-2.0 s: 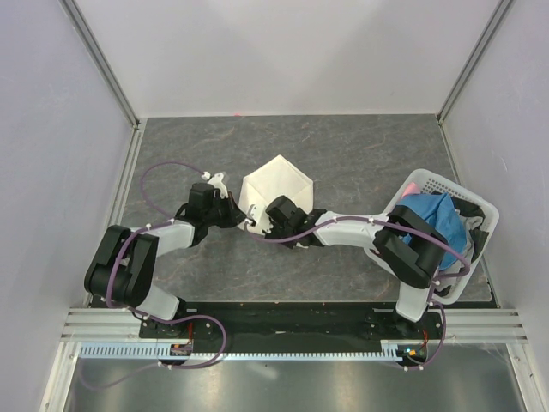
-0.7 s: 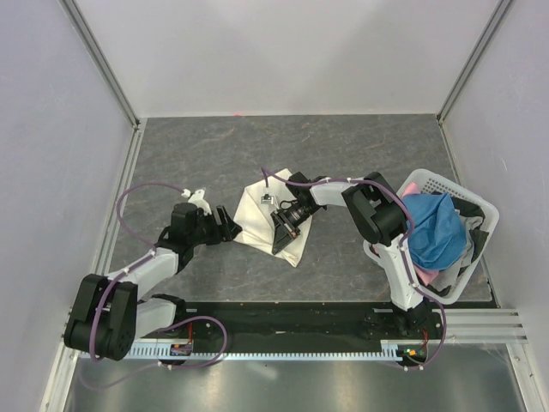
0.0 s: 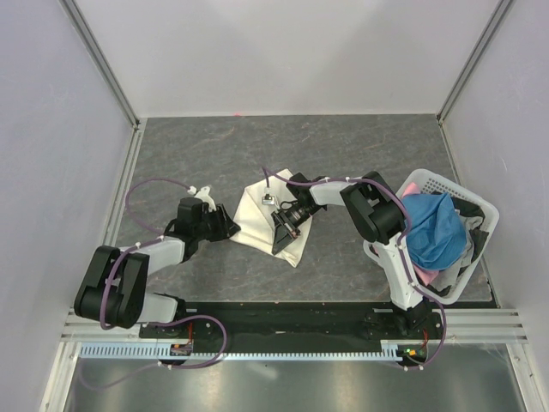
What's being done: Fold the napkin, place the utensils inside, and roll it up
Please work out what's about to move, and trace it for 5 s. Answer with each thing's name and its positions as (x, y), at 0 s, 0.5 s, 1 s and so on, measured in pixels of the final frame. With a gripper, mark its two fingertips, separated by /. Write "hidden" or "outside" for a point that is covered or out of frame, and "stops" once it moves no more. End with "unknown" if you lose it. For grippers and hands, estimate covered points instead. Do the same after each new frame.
robot's right gripper: (273, 253)/(273, 253) (274, 253)/(274, 253) (272, 239)/(276, 236) (279, 262)/(286, 247) (283, 259)/(291, 244) (289, 263)/(291, 257) (286, 265)/(286, 265) (291, 264)/(293, 261) (273, 273)/(276, 266) (287, 275)/(292, 269) (294, 264)/(298, 259)

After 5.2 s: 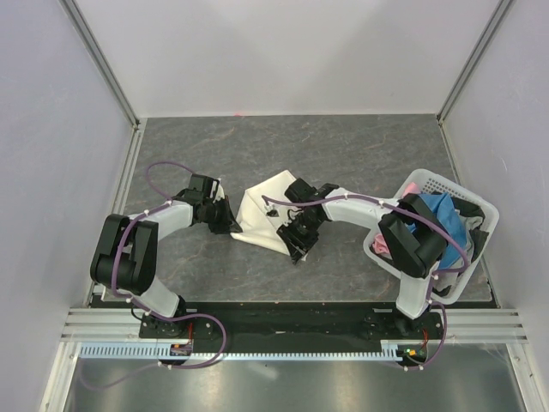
cream cloth napkin: (275, 215) (277, 215) (276, 215) (276, 215) (275, 219) (274, 223) stops
robot's left gripper: (240, 231)/(240, 231) (240, 231)/(240, 231) (241, 231)/(241, 231) (241, 231)/(241, 231) (240, 231)/(243, 230) (220, 229)/(236, 224) (219, 230)/(234, 226) (234, 225)/(246, 225) (242, 234)/(251, 234) (239, 234)/(247, 233) (233, 241)/(246, 237)
robot's right gripper: (293, 262)/(298, 257) (256, 247)/(261, 237) (248, 249)/(253, 236) (253, 245)/(256, 233) (255, 239)/(255, 238) (253, 248)/(254, 247) (252, 252)/(253, 252) (253, 252)/(253, 252) stops

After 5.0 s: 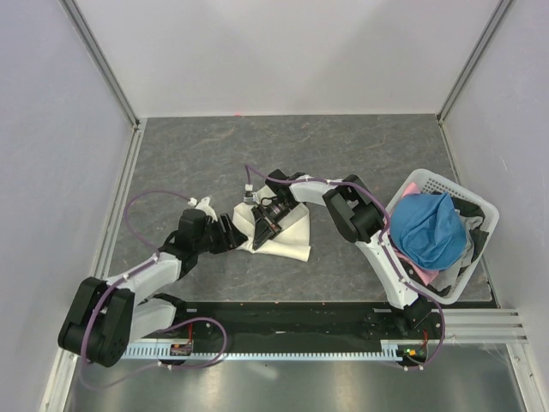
robot's left gripper: (233, 241)/(246, 237) (231, 237)/(245, 234) (237, 235)/(243, 234) (239, 235)/(239, 235) (240, 235)/(240, 235) (241, 236)/(241, 236) (241, 236)/(241, 236) (240, 236)/(240, 236) (231, 234)/(243, 230) (226, 230)/(242, 224) (230, 229)/(240, 225)
robot's right gripper: (255, 248)/(256, 249) (256, 248)/(256, 248) (256, 248)/(256, 248) (253, 243)/(257, 245) (268, 233)/(278, 223) (275, 252)/(285, 234) (279, 256)/(286, 242) (284, 254)/(287, 248) (281, 257)/(282, 255) stops

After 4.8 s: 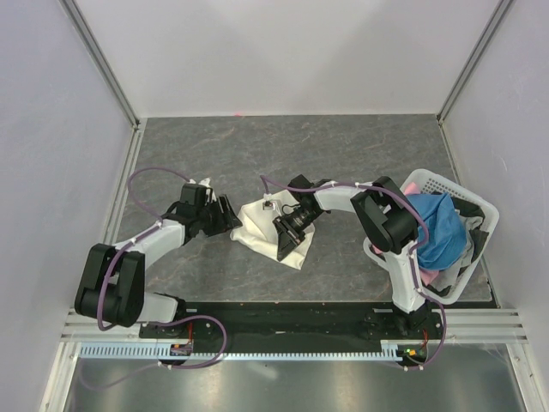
robot's left gripper: (226, 229)/(241, 223) (233, 229)/(240, 226) (234, 229)/(241, 226) (232, 228)/(245, 223) (228, 221)/(242, 215) (227, 233)/(239, 228) (244, 224)/(245, 223) (232, 210)/(247, 202) (221, 218)/(238, 209) (220, 222)/(236, 213) (222, 231)/(237, 223)
robot's right gripper: (279, 259)/(280, 259) (278, 260)/(281, 257) (281, 248)/(289, 238) (276, 235)/(285, 220) (259, 251)/(267, 232) (276, 245)/(290, 232) (283, 235)/(299, 225) (256, 264)/(266, 246) (258, 271)/(262, 258) (256, 263)/(256, 263) (256, 262)/(256, 262)

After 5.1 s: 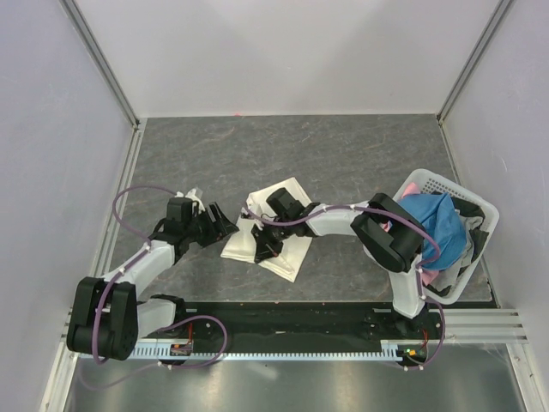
cream cloth napkin: (274, 230) (274, 227) (274, 227) (279, 224) (278, 225) (278, 225) (278, 225) (278, 225) (279, 224) stops
robot's left gripper: (222, 236)/(237, 228) (221, 243)/(234, 236) (236, 243)/(236, 243) (238, 240)/(238, 240) (237, 241)/(237, 241) (237, 241)/(237, 241) (228, 241)/(238, 231) (220, 230)/(233, 225) (232, 229)/(247, 230) (242, 229)/(242, 229) (243, 226)/(243, 226)
robot's right gripper: (256, 261)/(256, 261) (261, 256)/(261, 256) (261, 255)/(261, 255) (244, 258)/(251, 242) (242, 266)/(251, 241) (252, 254)/(257, 244) (252, 250)/(252, 250) (253, 251)/(253, 251) (257, 248)/(257, 248) (257, 247)/(257, 247) (261, 240)/(268, 237)

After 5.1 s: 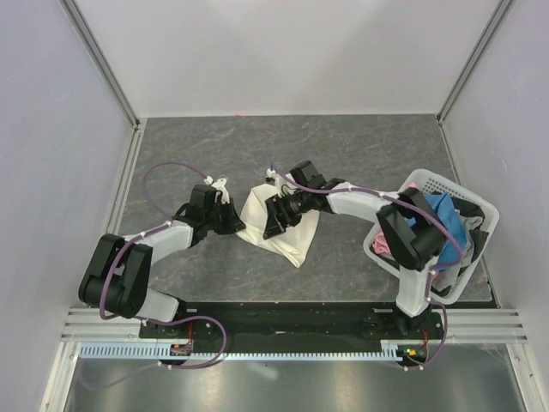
robot's right gripper: (265, 237)/(274, 231) (262, 262)/(270, 250) (274, 261)/(283, 250) (283, 251)/(293, 238) (292, 252)/(302, 234) (293, 257)/(301, 241) (288, 264)/(288, 264) (289, 265)/(289, 265) (289, 256)/(296, 251) (272, 270)/(278, 259) (282, 269)/(289, 259)

